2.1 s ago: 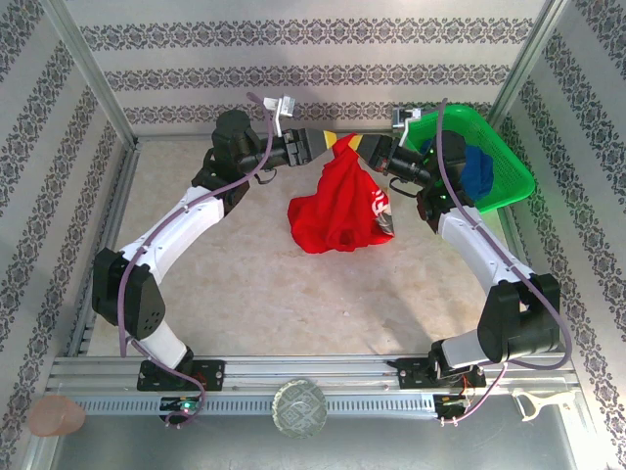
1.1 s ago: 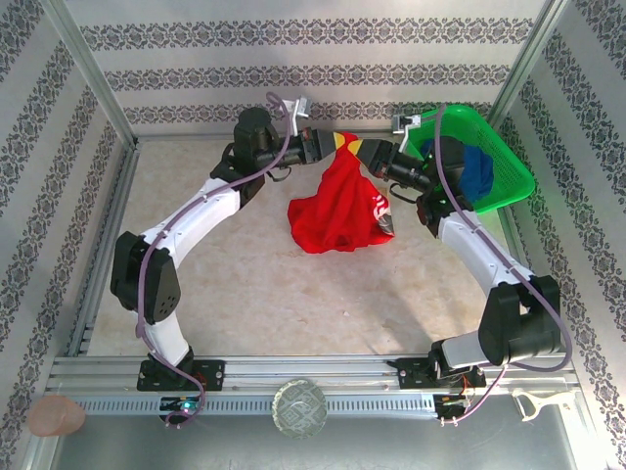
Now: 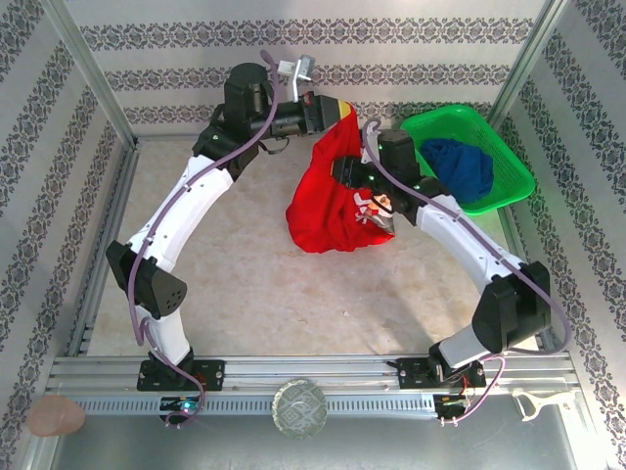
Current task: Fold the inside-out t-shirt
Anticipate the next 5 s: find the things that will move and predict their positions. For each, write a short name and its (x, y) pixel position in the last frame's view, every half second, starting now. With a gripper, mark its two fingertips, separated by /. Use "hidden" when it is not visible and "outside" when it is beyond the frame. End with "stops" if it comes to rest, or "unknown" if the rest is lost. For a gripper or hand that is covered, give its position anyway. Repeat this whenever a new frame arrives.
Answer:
robot's left gripper: (348, 110)/(348, 110) (323, 146)/(338, 145) (320, 180)/(340, 186) (325, 177)/(345, 180) (334, 170)/(342, 170) (309, 147)/(321, 142) (320, 175)/(335, 168) (340, 170)/(346, 167) (339, 140)/(339, 140) stops
robot's right gripper: (334, 166)/(341, 167) (346, 158)/(346, 158) (347, 158)/(347, 158) (347, 161)/(348, 161) (347, 161)/(348, 161) (354, 161)/(355, 162) (354, 161)/(355, 161) (353, 147)/(354, 148) (362, 173)/(378, 185) (386, 177)/(405, 188) (330, 178)/(359, 179)

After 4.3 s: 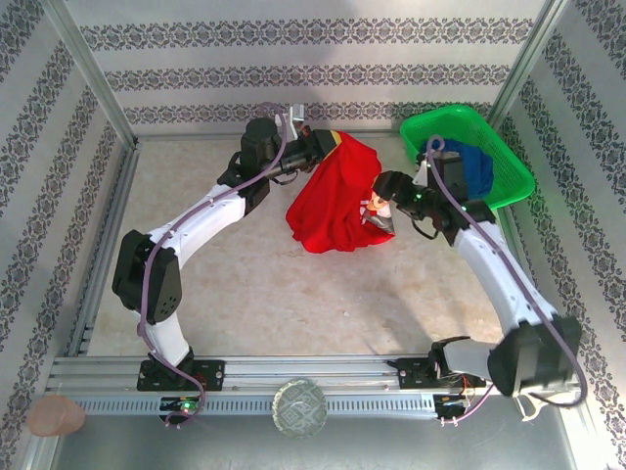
red t-shirt: (341, 197) (344, 200) (347, 202) (351, 205) (360, 208) (370, 210) (350, 122) (365, 123) (383, 178) (383, 184) (382, 188)
robot's left gripper: (340, 139)/(340, 139) (340, 139)/(340, 138) (340, 138)/(340, 138) (324, 136)/(333, 123) (291, 216)/(309, 208) (296, 231)/(318, 232) (290, 118)/(291, 118) (259, 49)/(259, 49) (276, 183)/(291, 178) (347, 216)/(367, 215) (352, 206)/(374, 209)
robot's right gripper: (377, 184)/(395, 197) (346, 183)/(372, 188) (344, 164)/(353, 164) (421, 136)/(421, 136) (445, 154)/(445, 155) (443, 150)/(443, 150) (477, 69)/(477, 69) (478, 41)/(478, 42) (448, 110)/(448, 110) (461, 147)/(462, 147) (458, 163)/(459, 164)

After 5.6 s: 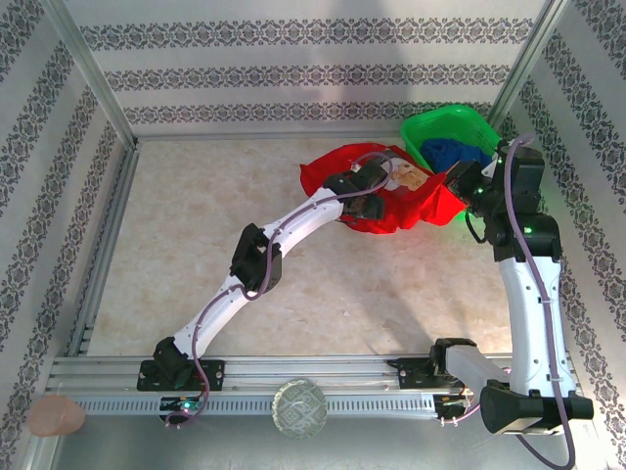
red t-shirt: (381, 188) (381, 189) (389, 160) (373, 126) (342, 138) (330, 198) (322, 207) stops
robot's left gripper: (351, 209)/(374, 212) (368, 214)/(369, 214) (318, 112)/(318, 112) (216, 30)/(216, 30) (167, 22)/(167, 22) (231, 131)/(231, 131) (225, 115)/(248, 103) (216, 167)/(245, 152) (207, 253)/(237, 237) (215, 262)/(234, 253) (218, 259)/(237, 250)
robot's right gripper: (454, 171)/(455, 171) (453, 176)/(454, 176) (486, 106)/(486, 107) (517, 23)/(517, 24) outside (404, 87)/(404, 87) (388, 81)/(404, 92) (376, 212)/(394, 221) (364, 264)/(381, 275) (357, 260)/(373, 272) (360, 262)/(370, 270)

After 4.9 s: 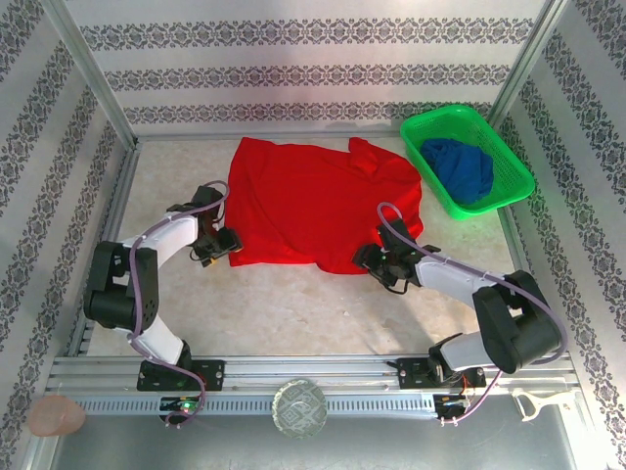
robot's left gripper: (218, 259)/(237, 250) (229, 251)/(229, 251) (212, 186)/(212, 185) (217, 186)/(218, 185) (226, 221)/(228, 220) (226, 225)/(228, 224) (227, 228)/(229, 227) (214, 196)/(225, 190) (237, 252)/(257, 245) (234, 252)/(255, 243) (243, 245)/(256, 239)
robot's right gripper: (357, 261)/(371, 272) (370, 259)/(370, 259) (412, 204)/(412, 204) (409, 208)/(412, 212) (407, 229)/(421, 243) (391, 269)/(408, 281) (399, 272)/(399, 273) (418, 187)/(418, 187) (410, 245)/(410, 245) stops

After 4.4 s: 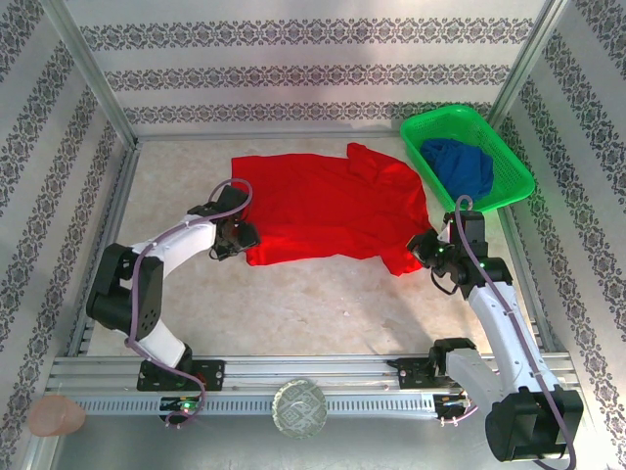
red t-shirt: (331, 207) (331, 207) (331, 207) (331, 206) (336, 150) (324, 127) (323, 122) (346, 123) (358, 125) (322, 121) (312, 142)
robot's left gripper: (232, 251)/(253, 242) (242, 246)/(257, 239) (242, 247)/(254, 242) (241, 239)/(241, 239) (186, 95)/(186, 95) outside (180, 35)/(180, 34) (167, 6)/(167, 6) (183, 110)/(183, 110) outside (161, 33)/(161, 33)
robot's right gripper: (410, 245)/(410, 245) (410, 245)/(410, 245) (410, 242)/(411, 242) (413, 236)/(414, 236) (482, 119)/(482, 119) (558, 39)/(558, 39) (494, 33)/(494, 33) outside (460, 141)/(460, 142) outside (481, 5)/(481, 6)

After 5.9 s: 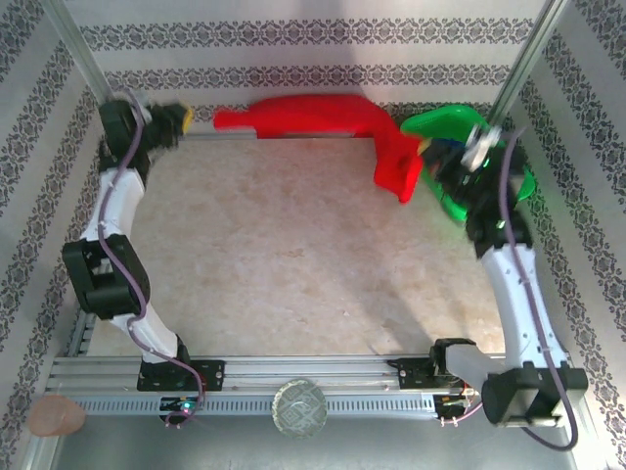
red t-shirt: (338, 128) (349, 174) (352, 184) (352, 184) (336, 197) (317, 213) (305, 228) stops
robot's left gripper: (189, 111)/(189, 108) (211, 209)/(213, 203) (254, 185)/(266, 180) (266, 198)/(279, 194) (234, 229)/(244, 224) (219, 270)/(228, 263) (191, 280)/(202, 270) (205, 243)/(217, 232) (210, 257)/(223, 246) stops
robot's right gripper: (422, 145)/(422, 145) (405, 255)/(405, 255) (405, 261)/(405, 261) (405, 268)/(405, 268) (399, 270)/(399, 270) (379, 294)/(379, 294) (398, 288)/(412, 300) (395, 270)/(409, 283) (395, 291)/(395, 291) (412, 275)/(421, 292) (406, 227)/(417, 242)

